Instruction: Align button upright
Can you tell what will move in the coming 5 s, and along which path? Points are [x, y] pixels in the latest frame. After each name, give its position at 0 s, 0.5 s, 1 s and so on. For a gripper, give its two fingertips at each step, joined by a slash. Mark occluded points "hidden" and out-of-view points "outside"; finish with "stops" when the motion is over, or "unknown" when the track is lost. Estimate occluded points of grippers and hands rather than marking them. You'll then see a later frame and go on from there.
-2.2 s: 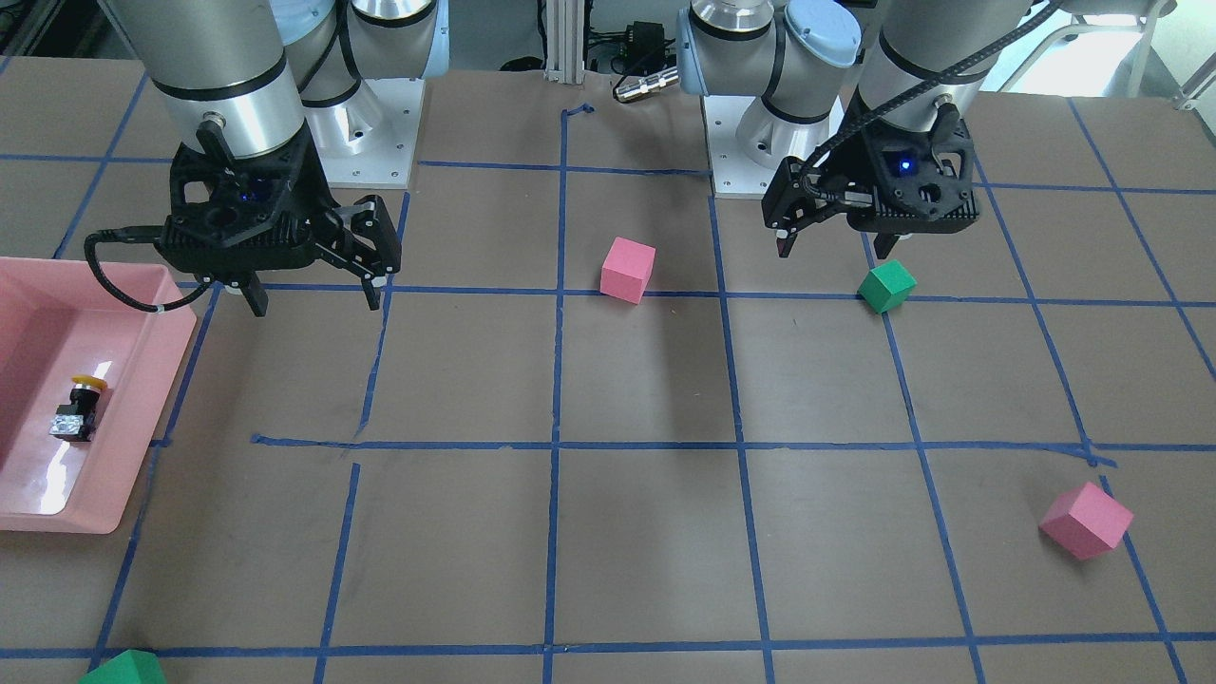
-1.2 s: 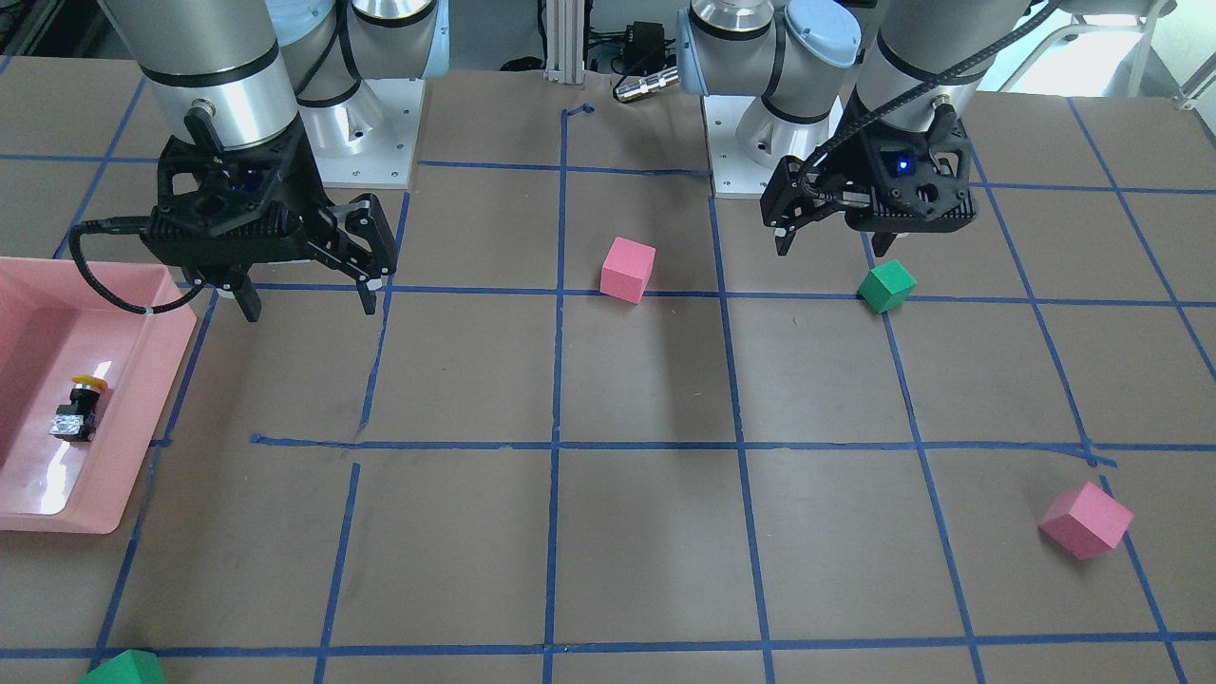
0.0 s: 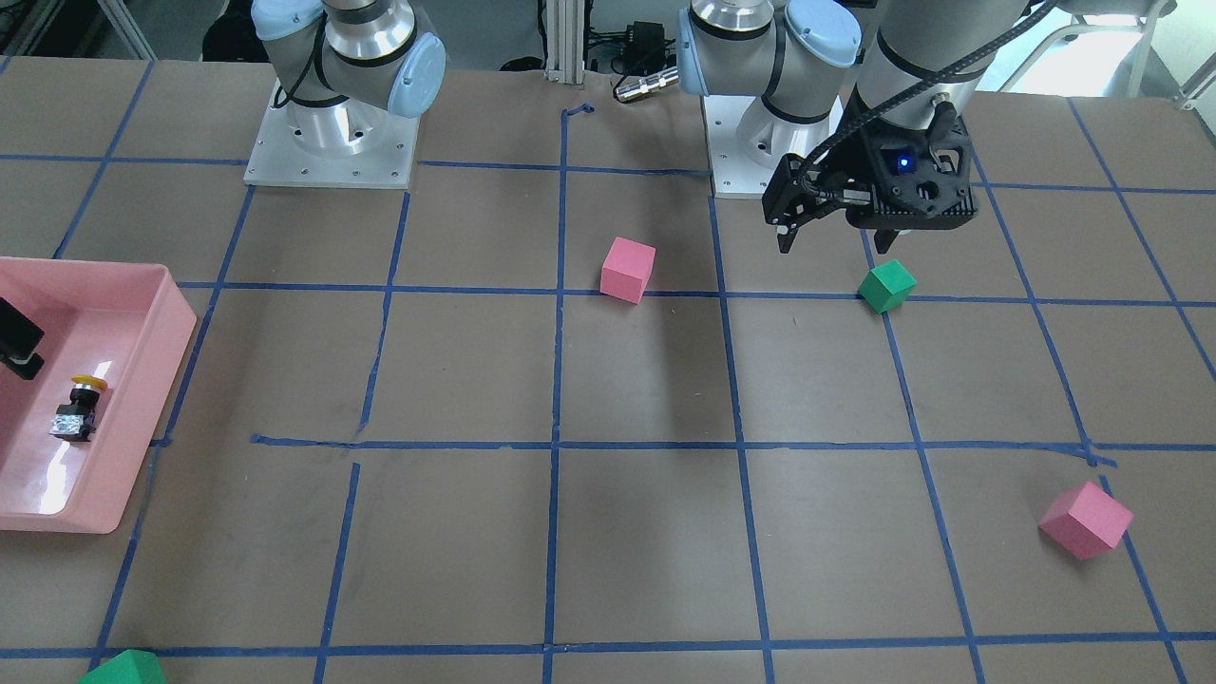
yellow-capped black push button: [76, 408] [76, 408] [76, 408] [76, 408] [76, 408] [76, 408] [76, 408] [75, 408] [66, 405] [57, 401] [36, 399]
robot's right gripper: [32, 372]/outside [49, 395]/outside [85, 404]/[8, 401] [92, 403]/[15, 402] [100, 404]/[25, 404] [105, 412]/[31, 412] [101, 419]/[27, 419] [102, 418]/[28, 418] [93, 418]/[48, 419] [78, 416]/[46, 417] [43, 406]/[9, 407]

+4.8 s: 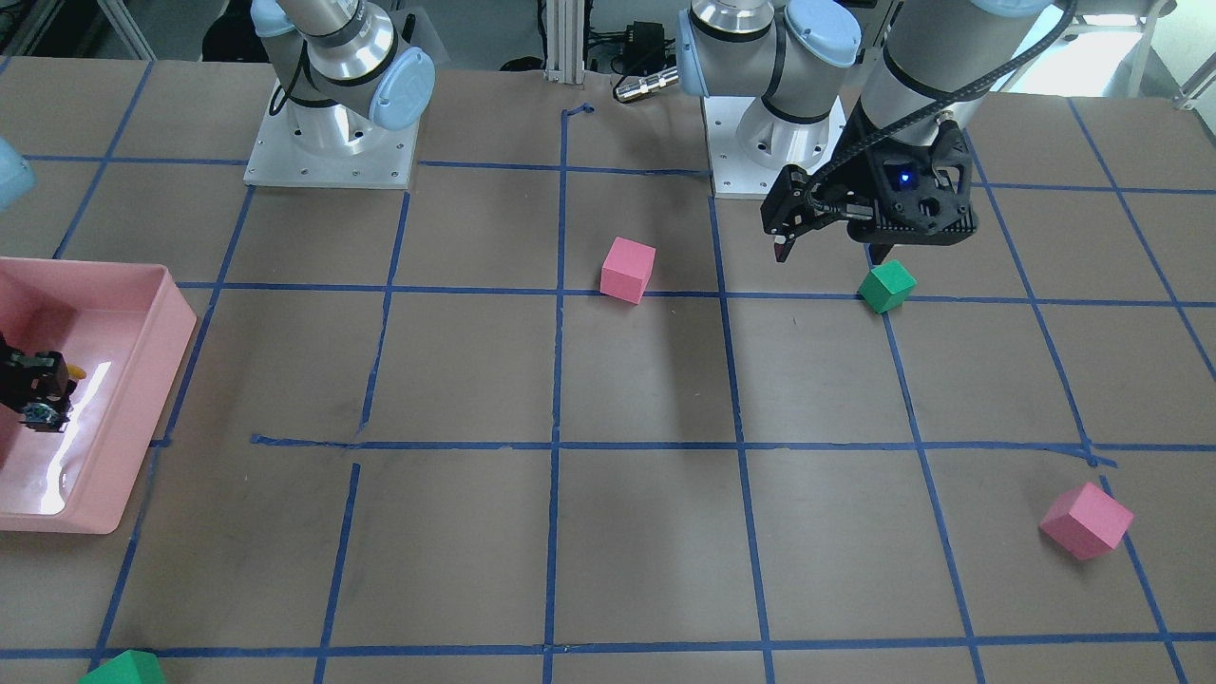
yellow-capped black push button: [51, 399] [10, 399] [91, 429] [254, 436] [435, 437] [520, 435] [540, 430] [561, 426] stops
robot's left gripper: [868, 258]/[782, 256] [867, 257]/[781, 257] [868, 258]/[783, 258] [867, 256]/[782, 255] [869, 245]/[783, 243] [852, 230]/[770, 227] [838, 211]/[759, 208] [819, 198]/[744, 194] [792, 209]/[727, 204] [743, 248]/[675, 243] [699, 259]/[631, 254]
robot's right gripper: [61, 407]/[28, 408] [6, 410]/outside [95, 437]/[55, 443] [278, 437]/[241, 439] [466, 438]/[432, 445] [561, 425]/[530, 435] [575, 427]/[546, 436] [579, 418]/[550, 427] [581, 411]/[511, 433] [446, 353]/[358, 372] [376, 262]/[269, 278]

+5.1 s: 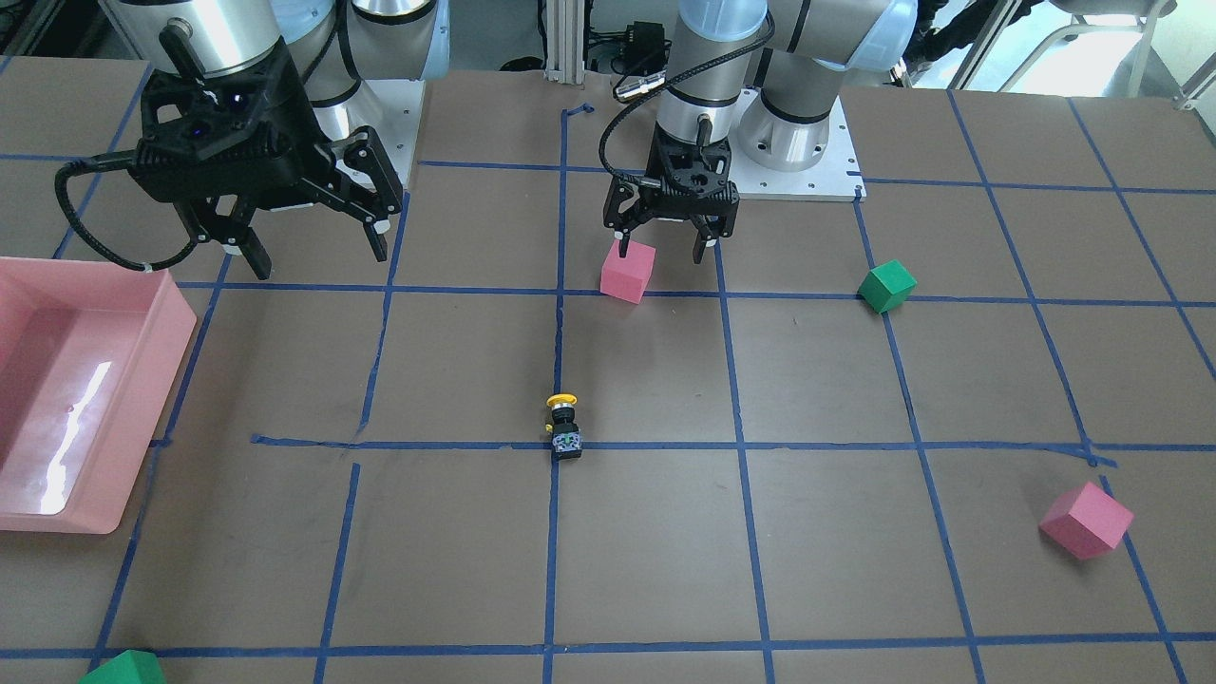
robot's left gripper: [691, 262]/[624, 257] [654, 279]/[586, 276] [640, 289]/[572, 294] [610, 306]/[543, 311] [596, 326]/[531, 333] [590, 350]/[527, 358] [580, 370]/[517, 376] [586, 388]/[523, 388] [594, 398]/[530, 397] [582, 399]/[526, 398] [580, 404]/[532, 403]
robot's right gripper: [380, 255]/[273, 272] [381, 256]/[276, 274] [375, 260]/[271, 275] [365, 268]/[262, 282] [354, 272]/[252, 284] [360, 272]/[258, 284] [365, 273]/[267, 285] [365, 271]/[266, 282] [401, 256]/[300, 262] [397, 252]/[295, 254] [398, 244]/[297, 245]

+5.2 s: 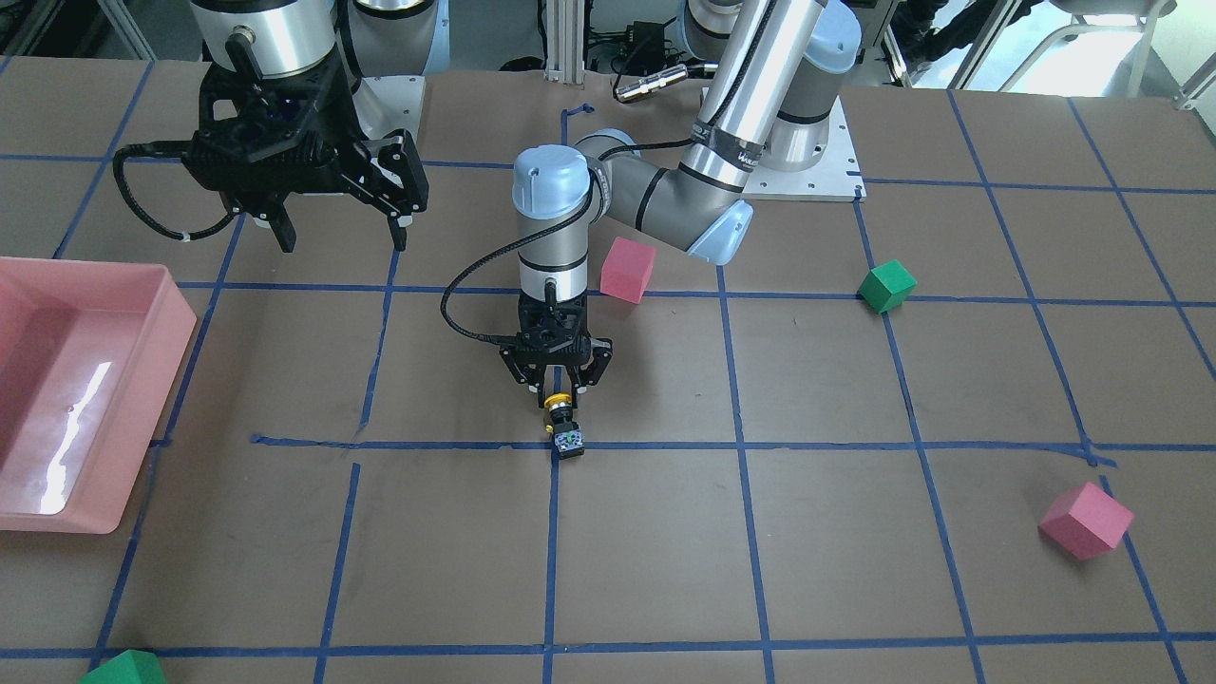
yellow-capped black push button: [564, 426] [581, 417] [598, 409] [608, 384] [611, 345] [595, 325] [568, 318] [561, 324] [565, 336] [569, 349] [569, 356]
robot's left gripper: [572, 405]/[542, 405] [569, 405]/[541, 405] [594, 390]/[566, 390] [631, 359]/[602, 361] [637, 313]/[608, 317] [584, 286]/[557, 295] [560, 285]/[536, 298] [560, 298]/[540, 311] [562, 312]/[544, 327] [572, 327]/[556, 343] [569, 330]/[554, 348]

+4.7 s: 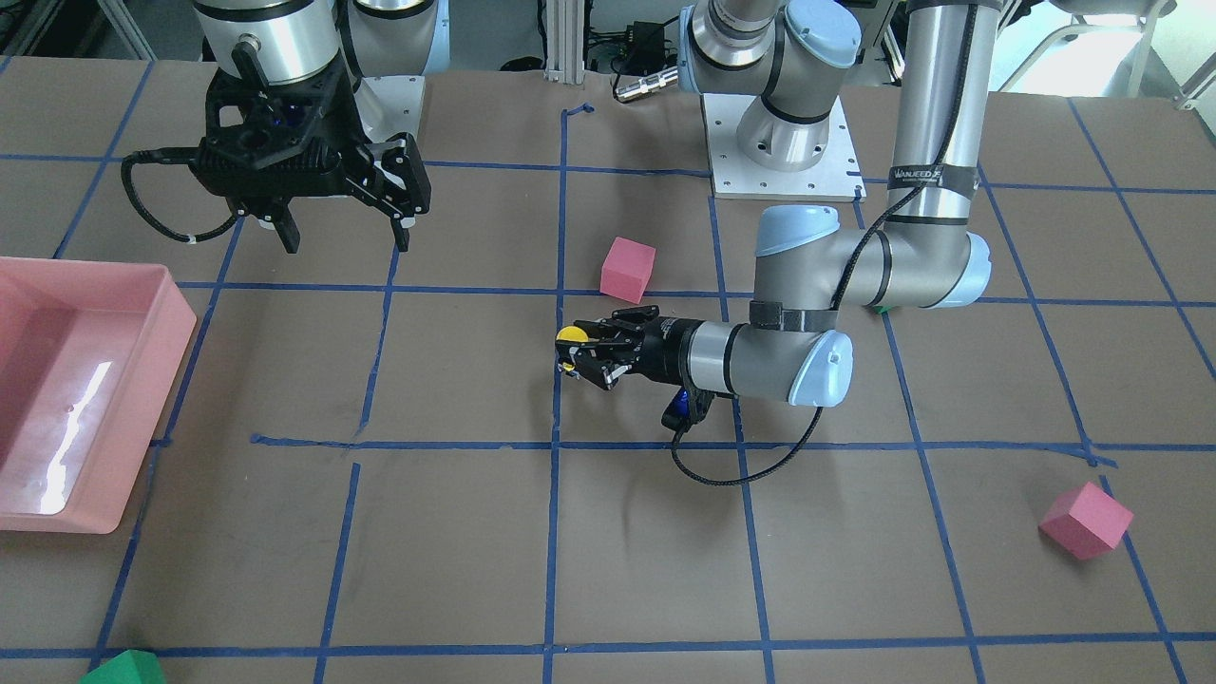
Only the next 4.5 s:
robot's left gripper: [572, 328]/[557, 345] [568, 332]/[553, 349] [568, 333]/[553, 350] [568, 333]/[553, 351] [582, 324]/[552, 360] [645, 338]/[602, 381] [748, 335]/[696, 371] [900, 310]/[823, 330] [946, 245]/[862, 263] [932, 233]/[847, 246]

